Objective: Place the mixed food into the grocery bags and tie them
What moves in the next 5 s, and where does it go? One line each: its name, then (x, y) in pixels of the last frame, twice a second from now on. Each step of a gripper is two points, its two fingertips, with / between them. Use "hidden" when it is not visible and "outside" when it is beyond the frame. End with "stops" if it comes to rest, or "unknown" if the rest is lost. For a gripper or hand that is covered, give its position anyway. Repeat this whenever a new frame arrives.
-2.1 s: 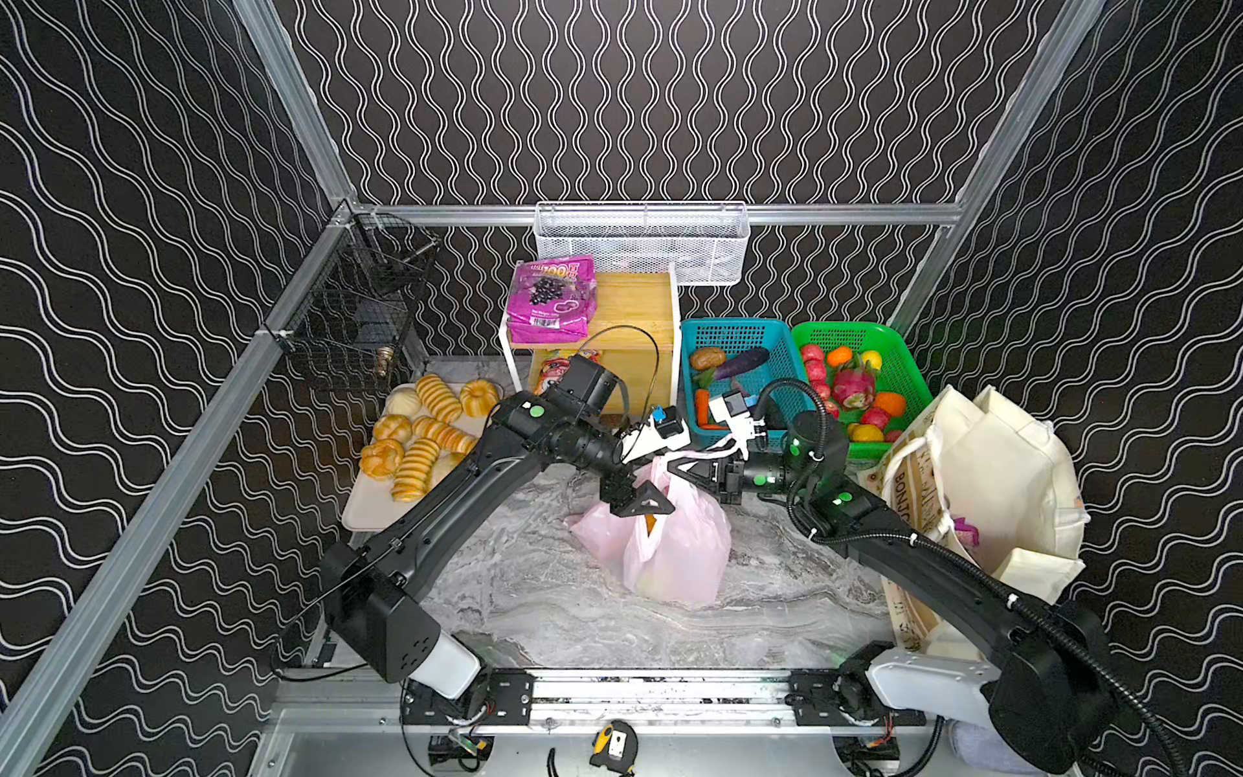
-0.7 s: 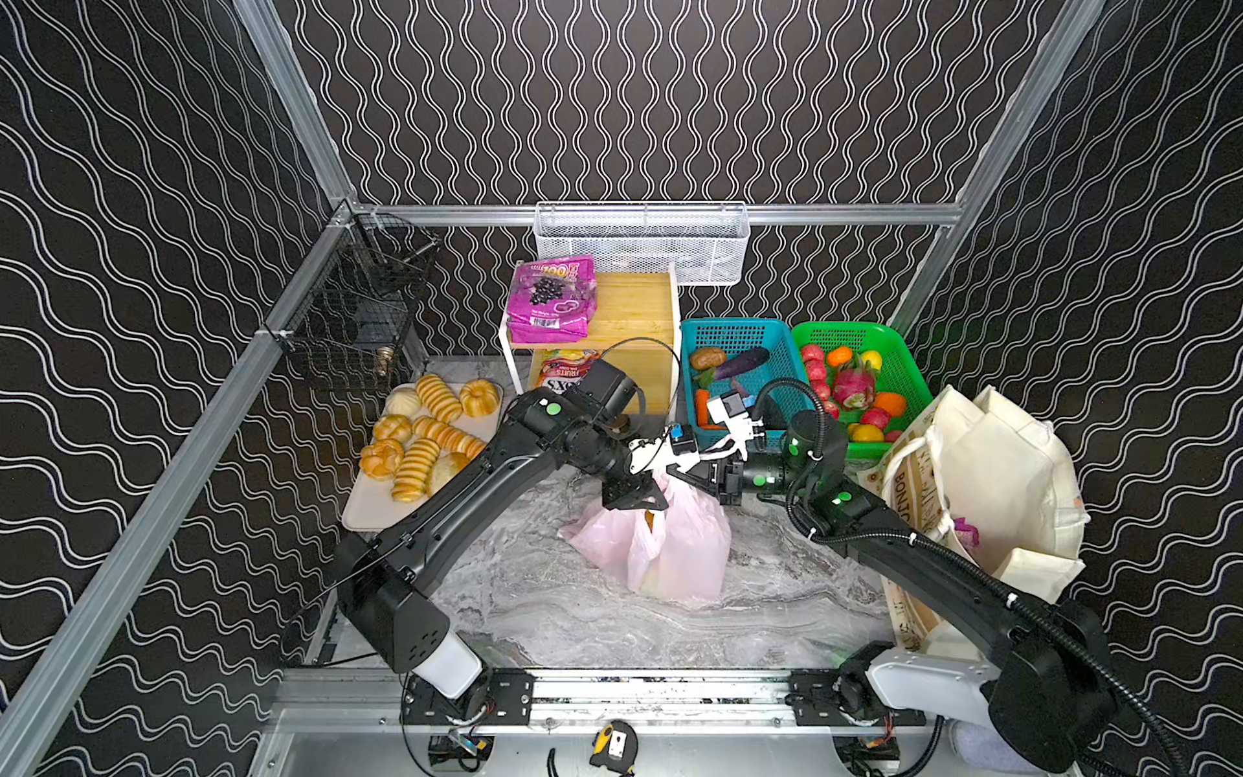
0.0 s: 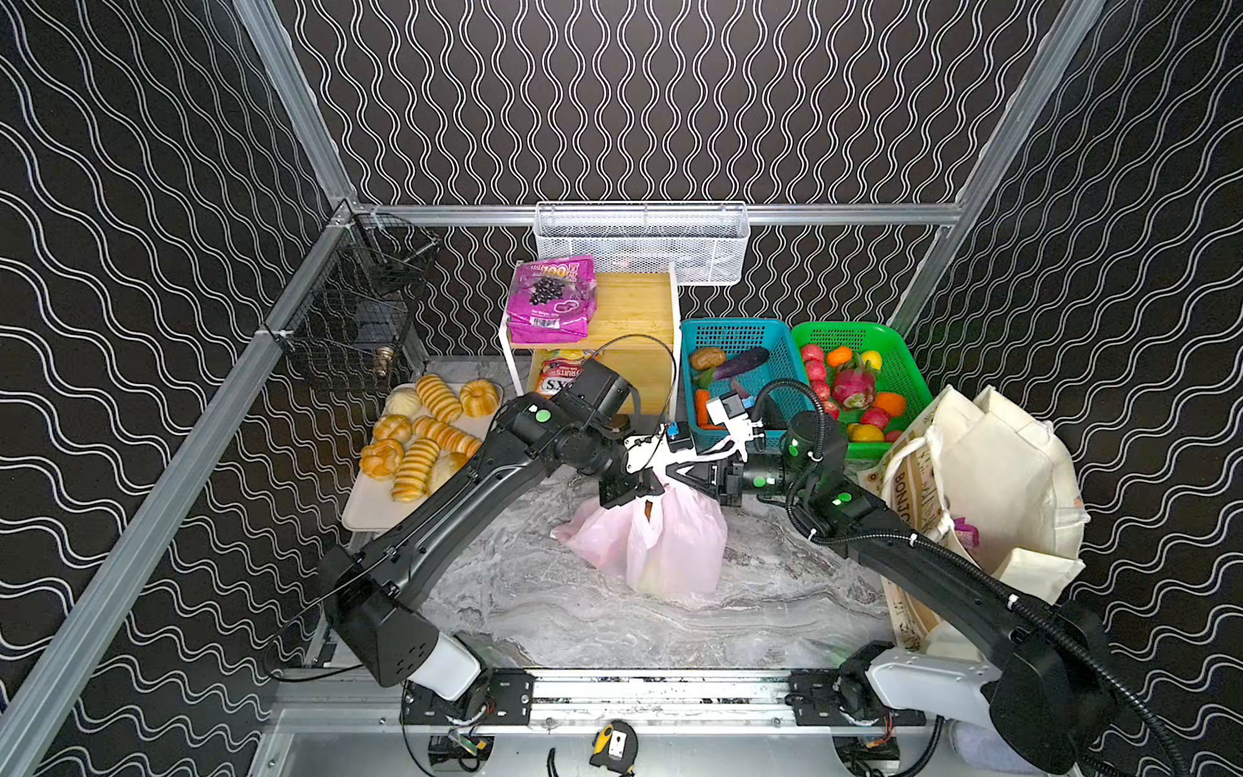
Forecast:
pink plastic bag: (653, 534) (655, 536) (660, 538) (664, 540) (671, 546) (679, 554) (688, 561) (680, 555) stops
robot's left gripper: (661, 491)/(661, 492) (662, 493)/(662, 494) (661, 490)/(662, 490) (661, 485)/(661, 486) (666, 472)/(666, 472) (686, 475)/(686, 476) (691, 488)/(691, 488) (690, 490)/(690, 490) (691, 492)/(691, 493) (697, 487)/(697, 487) (696, 479)/(696, 480)
robot's right gripper: (669, 469)/(669, 468) (671, 496)/(674, 482) (680, 497)/(680, 497) (682, 501)/(682, 501) (676, 514)/(676, 514) (676, 520)/(678, 506) (707, 529)/(712, 499) (710, 493)/(711, 490) (698, 494)/(701, 487) (699, 496)/(704, 483) (697, 485)/(697, 485)

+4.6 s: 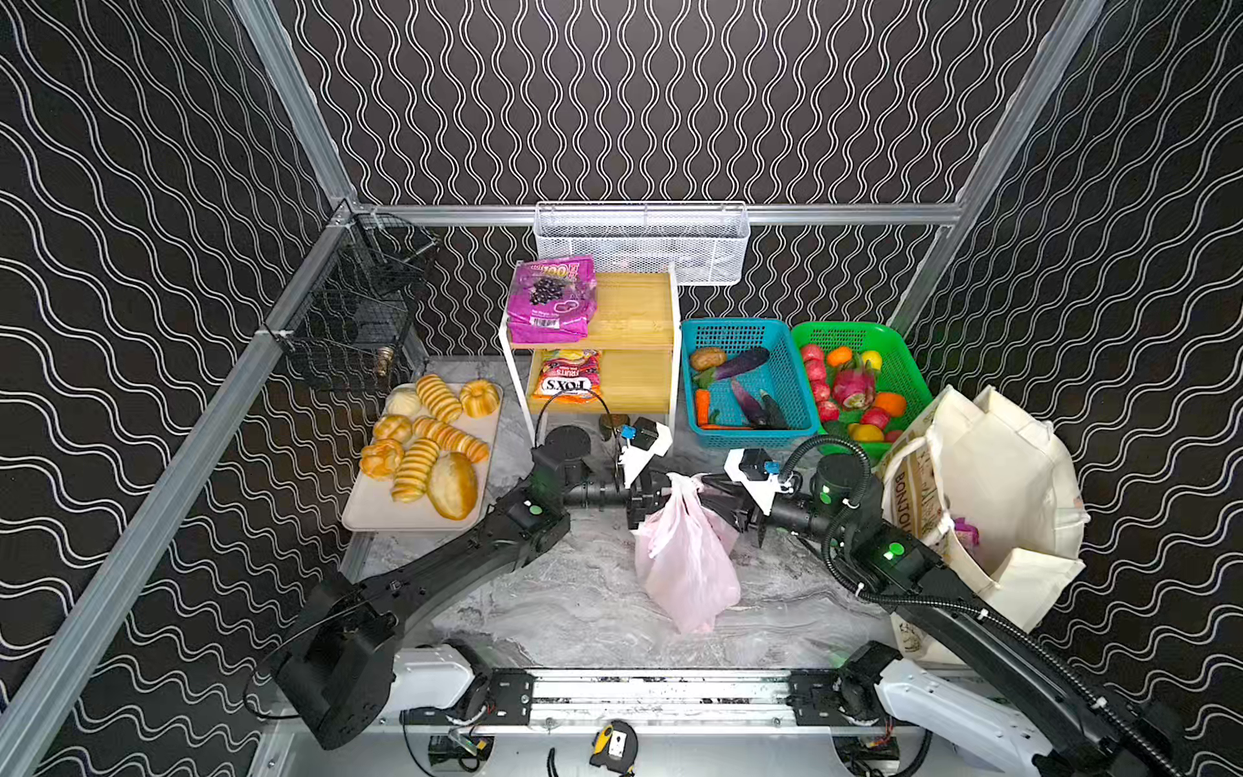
robot's left gripper: (698, 487)/(698, 487) (695, 480)/(696, 480) (694, 482)/(695, 486) (694, 489)/(694, 489) (695, 489)/(695, 489) (696, 489)/(696, 489) (694, 487)/(694, 488) (679, 476)/(689, 499) (656, 486)/(671, 514) (682, 534)/(705, 576) (682, 529)/(694, 549)
robot's right gripper: (697, 495)/(703, 480) (698, 485)/(698, 485) (705, 482)/(705, 482) (700, 493)/(706, 479) (706, 494)/(707, 490) (697, 496)/(697, 494) (705, 490)/(705, 490) (715, 477)/(715, 477) (719, 470)/(719, 470) stops

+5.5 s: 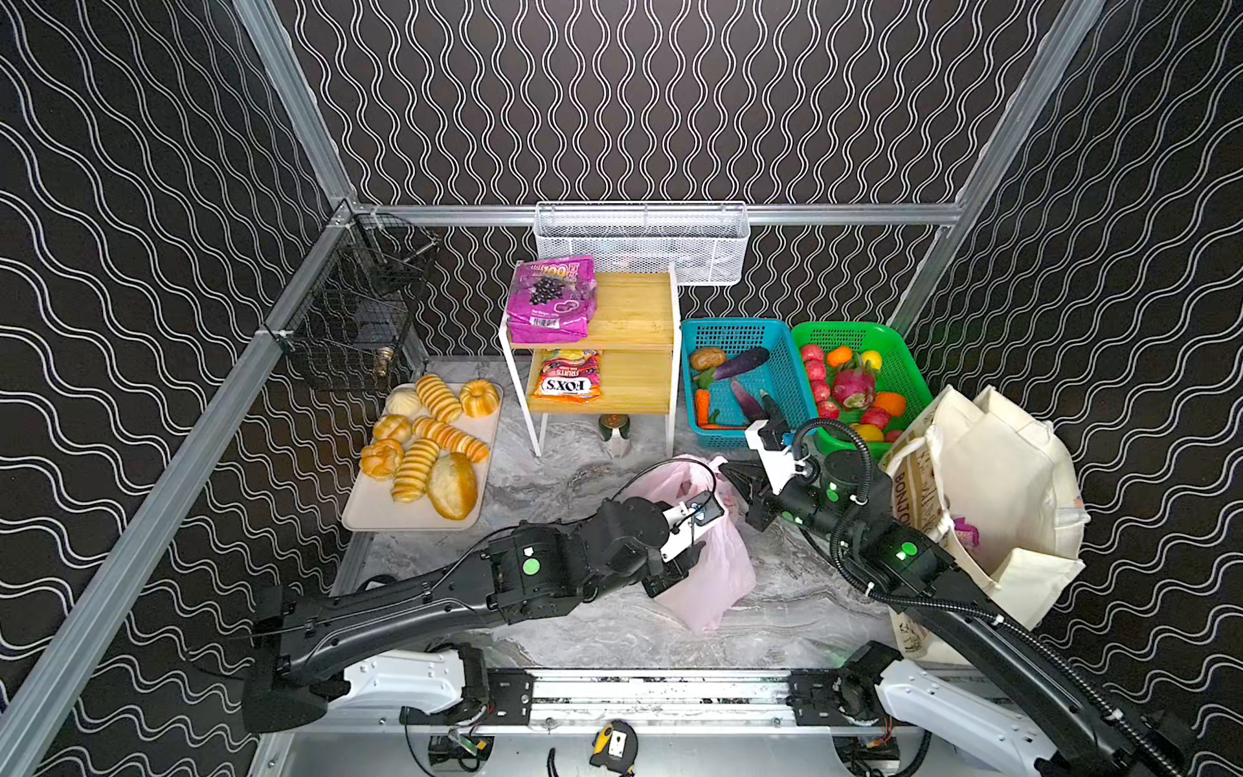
pink plastic bag: (691, 544) (684, 542) (677, 540) (670, 538) (673, 543) (674, 546) (674, 546) (674, 548) (680, 545) (729, 483) (879, 382)
robot's left gripper: (687, 519)/(702, 544) (647, 515)/(648, 516) (582, 519)/(582, 519) (562, 528)/(563, 528) (530, 493)/(558, 493) (531, 492)/(559, 492) (526, 494)/(558, 493) (530, 495)/(562, 493) (534, 494)/(565, 492) (532, 493)/(563, 489) (524, 485)/(562, 480)
robot's right gripper: (721, 465)/(721, 465) (736, 458)/(736, 458) (785, 464)/(785, 464) (787, 480)/(787, 480) (782, 433)/(813, 430) (677, 499)/(700, 485) (669, 515)/(699, 496) (667, 531)/(699, 510) (682, 534)/(686, 532) (719, 470)/(719, 470) (893, 350)/(893, 350)

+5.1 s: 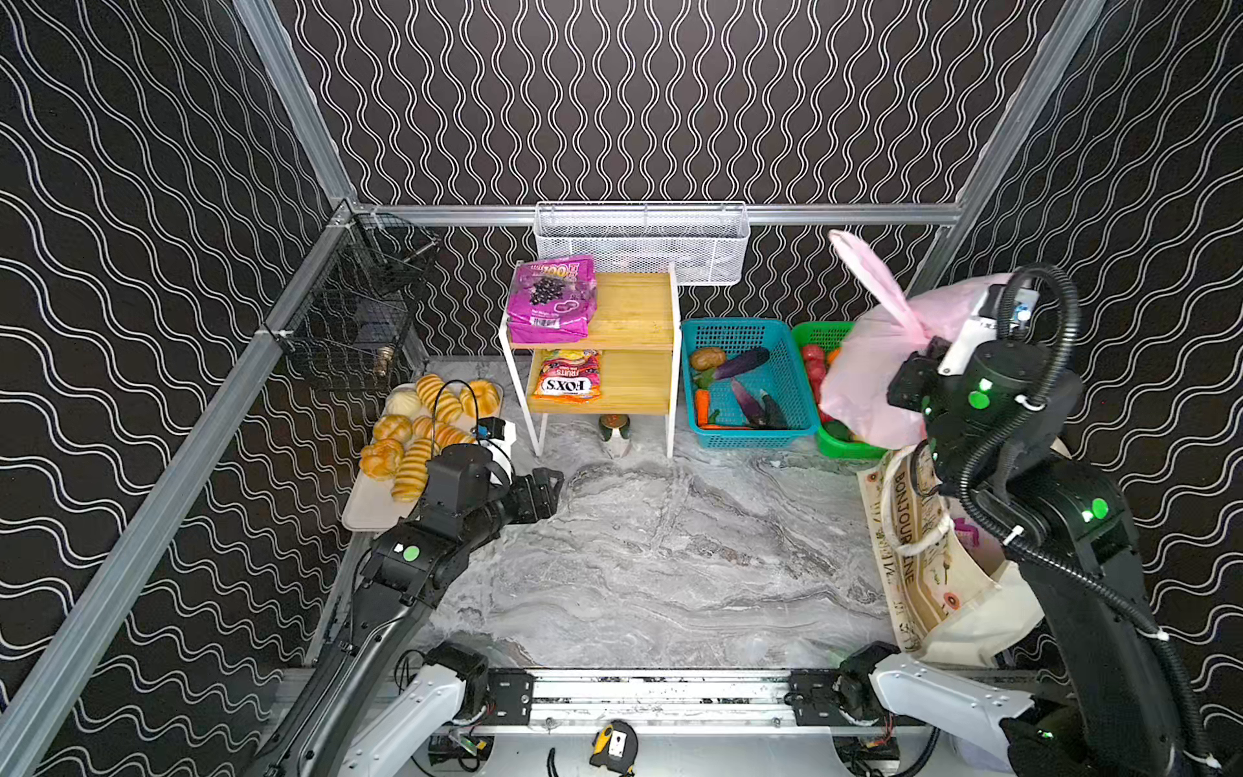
pink plastic bag: (909, 361) (1039, 420) (1064, 440) (1043, 457) (999, 473) (986, 481) (974, 488) (967, 488) stops
robot's left gripper: (524, 481)/(562, 477) (530, 486)/(567, 482) (534, 483)/(571, 482) (542, 483)/(578, 481) (548, 477)/(583, 475) (550, 478)/(584, 476) (549, 480)/(584, 479) (555, 478)/(589, 476) stops
robot's right gripper: (935, 342)/(935, 342) (1034, 389)/(1034, 389) (1109, 387)/(1109, 387) (990, 449)/(990, 449) (966, 483)/(968, 485) (971, 442)/(971, 442) (961, 448)/(962, 469) (1005, 398)/(1031, 438) (993, 486)/(998, 499) (972, 405)/(990, 430) (955, 468)/(960, 475)

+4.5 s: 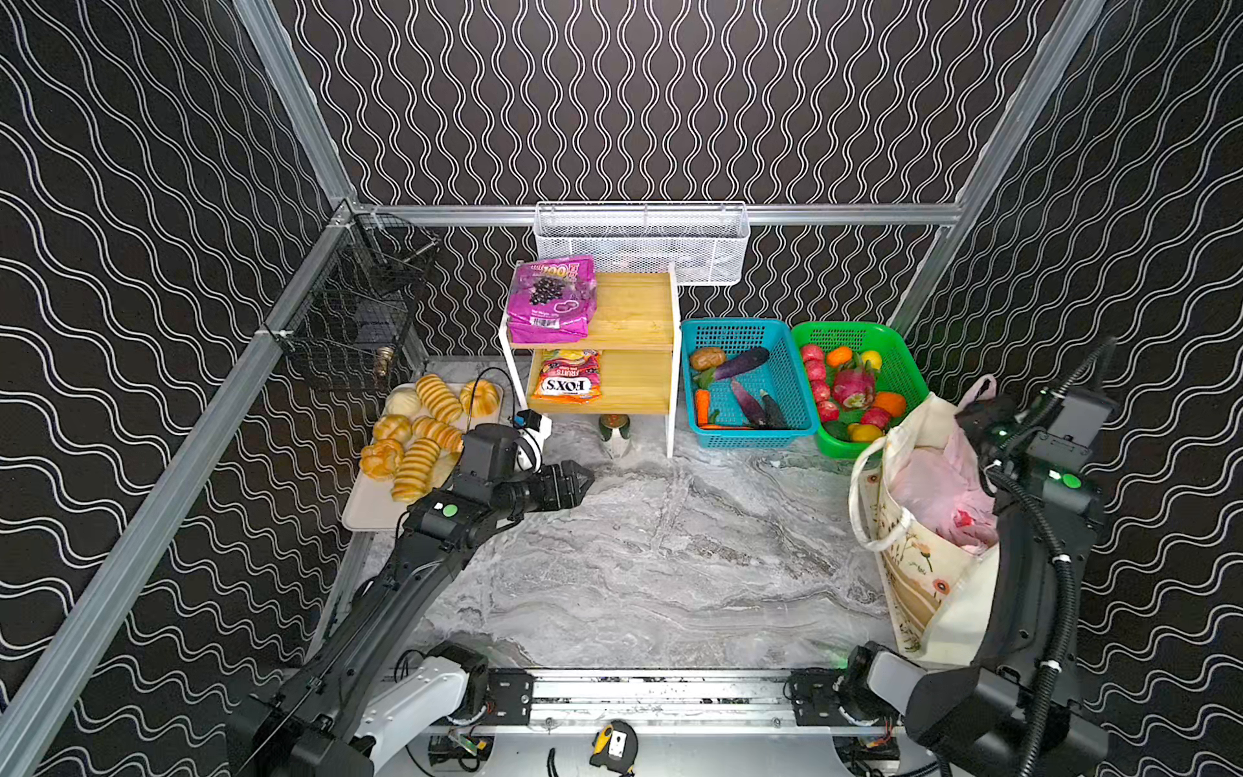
robot's left gripper: (560, 481)/(592, 477) (559, 481)/(592, 477) (561, 480)/(593, 476) (563, 477)/(595, 472) (562, 476)/(594, 471) (563, 478)/(595, 473) (562, 475)/(594, 471) (531, 470)/(569, 468) (472, 491)/(525, 484) (429, 494)/(479, 476) (435, 481)/(484, 468)
robot's right gripper: (972, 405)/(990, 430) (955, 468)/(960, 475) (981, 411)/(998, 432) (927, 496)/(941, 512) (959, 452)/(973, 467) (948, 452)/(961, 468) (920, 384)/(943, 401) (723, 462)/(752, 455) (763, 450)/(800, 444) (806, 438)/(846, 437) (815, 438)/(854, 440)

